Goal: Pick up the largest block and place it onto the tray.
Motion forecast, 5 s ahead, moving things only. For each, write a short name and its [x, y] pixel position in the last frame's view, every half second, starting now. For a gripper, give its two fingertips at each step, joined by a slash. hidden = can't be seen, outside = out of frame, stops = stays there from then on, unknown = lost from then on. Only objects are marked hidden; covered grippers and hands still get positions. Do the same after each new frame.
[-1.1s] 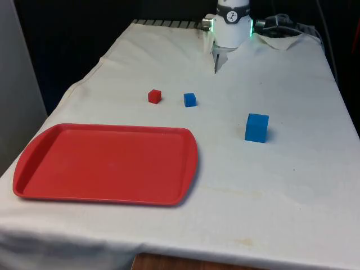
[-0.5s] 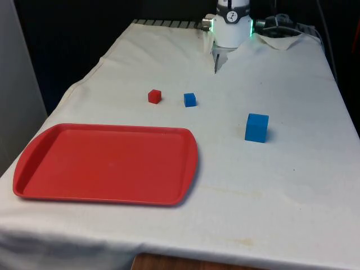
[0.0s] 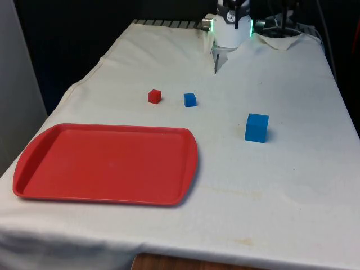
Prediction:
large blue block: [256, 128] [256, 128] [256, 128] [256, 128] [256, 128] [256, 128] [254, 128] [251, 122] [247, 111] [244, 101] [231, 92]
black two-finger gripper: [236, 29]/[283, 29] [247, 51]/[292, 52] [245, 72]/[288, 73] [240, 89]/[282, 92] [235, 101]/[276, 105] [233, 113]/[273, 118] [233, 123]/[267, 128] [233, 122]/[262, 127] [231, 113]/[259, 117] [229, 104]/[256, 108] [217, 95]/[244, 99]

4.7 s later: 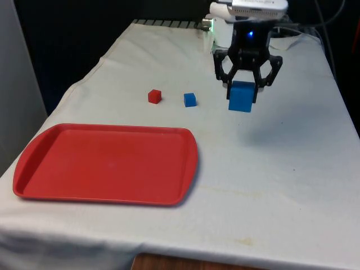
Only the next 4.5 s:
large blue block: [241, 96] [222, 89] [194, 92] [166, 96] [144, 104] [129, 123] [121, 137] [122, 143] [122, 149] [122, 151]
black two-finger gripper: [228, 99]/[254, 103] [207, 91]/[235, 96] [180, 95]/[207, 100] [152, 97]/[179, 104] [130, 106]/[156, 113] [115, 124]/[140, 131] [106, 137]/[134, 143] [103, 140]/[135, 147] [100, 144]/[137, 151] [95, 132]/[136, 139]

